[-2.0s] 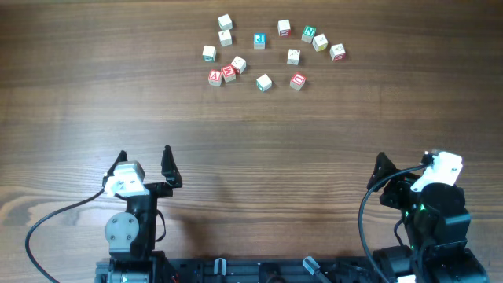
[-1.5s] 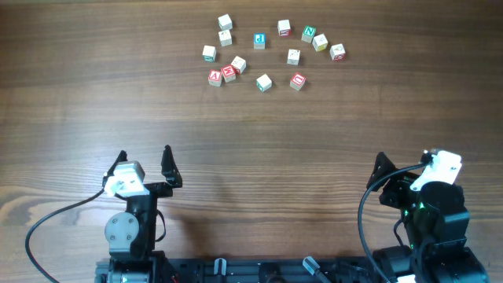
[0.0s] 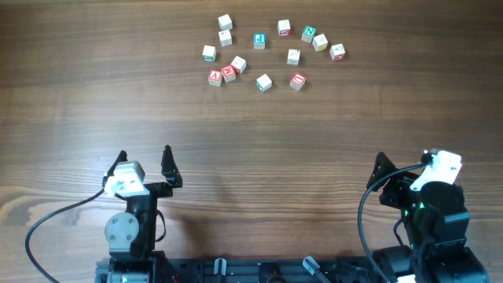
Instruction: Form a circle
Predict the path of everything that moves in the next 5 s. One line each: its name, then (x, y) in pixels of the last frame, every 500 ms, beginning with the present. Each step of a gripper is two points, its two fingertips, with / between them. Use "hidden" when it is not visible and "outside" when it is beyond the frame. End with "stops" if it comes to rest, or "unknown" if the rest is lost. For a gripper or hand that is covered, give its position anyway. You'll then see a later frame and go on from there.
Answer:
right gripper: (381, 152)/(427, 153) (382, 147)/(429, 149) (358, 121)/(404, 114) (336, 49)/(369, 49) (277, 38)/(303, 41) (243, 25)/(253, 41) (232, 43)/(249, 57) (223, 57)/(245, 70) (228, 61)/(245, 72) (233, 59)/(246, 68) (238, 51)/(251, 59)

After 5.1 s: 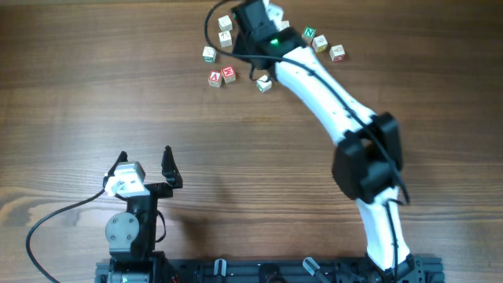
white block with red-lettered side: hidden (336, 87) (391, 116) (387, 113) (382, 112) stops
right gripper: (239, 49)/(252, 57) (329, 81)/(343, 88) (386, 109)/(399, 116) (381, 107)/(395, 114) (376, 106)/(389, 114) (372, 103)/(391, 118) (346, 75)/(370, 95) (277, 47)/(293, 63) (221, 61)/(238, 74) (220, 68)/(237, 75) (223, 74)/(238, 77)

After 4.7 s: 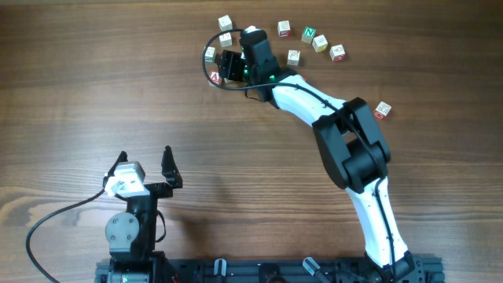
red M block: hidden hidden hidden hidden hidden (416, 97) (408, 119) (406, 112) (404, 115) stops
right gripper: (221, 72)/(237, 76) (224, 74)/(239, 77) (226, 76)/(240, 78) (251, 76)/(265, 78) (352, 77)/(367, 82) (409, 90)/(425, 97) (403, 113)/(418, 122) (402, 105)/(416, 114) (403, 100)/(420, 110) (390, 83)/(409, 94) (330, 35)/(345, 52)

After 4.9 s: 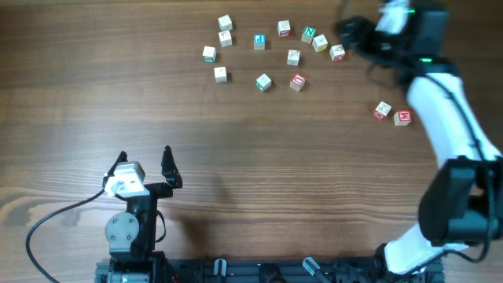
right gripper: (340, 30)/(354, 47) (293, 57)/(308, 73) (257, 79)/(272, 94) (263, 81)/(272, 95) (310, 100)/(319, 114) (354, 115)/(365, 126) (350, 113)/(361, 124) (348, 119)/(359, 130) (357, 120)/(369, 131) (359, 116)/(371, 127) (369, 121)/(380, 131)

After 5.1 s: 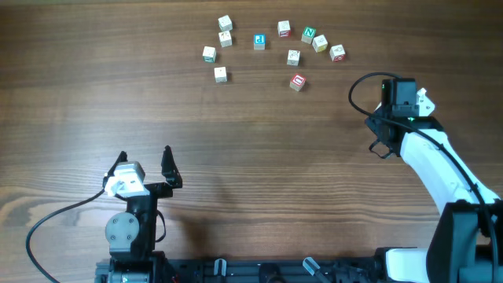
right gripper: (371, 122)/(383, 132) (369, 123)/(381, 133) (367, 124)/(379, 133) (365, 126)/(378, 135) (366, 126)/(378, 135) (367, 125)/(379, 134) (368, 124)/(380, 133) (368, 122)/(381, 133) (359, 118)/(377, 134) (389, 120)/(398, 130) (413, 122)/(418, 128)

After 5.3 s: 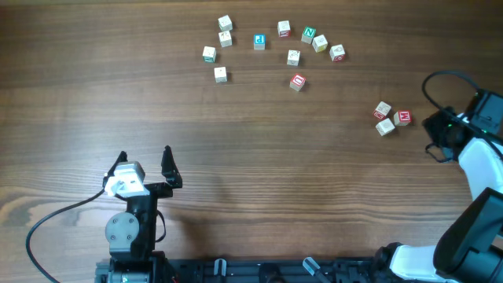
right gripper: (424, 122)/(428, 127) (430, 115)/(432, 121) (417, 116)/(419, 122) (413, 116)/(414, 122) (411, 115)/(413, 121) (409, 113)/(411, 119) stops

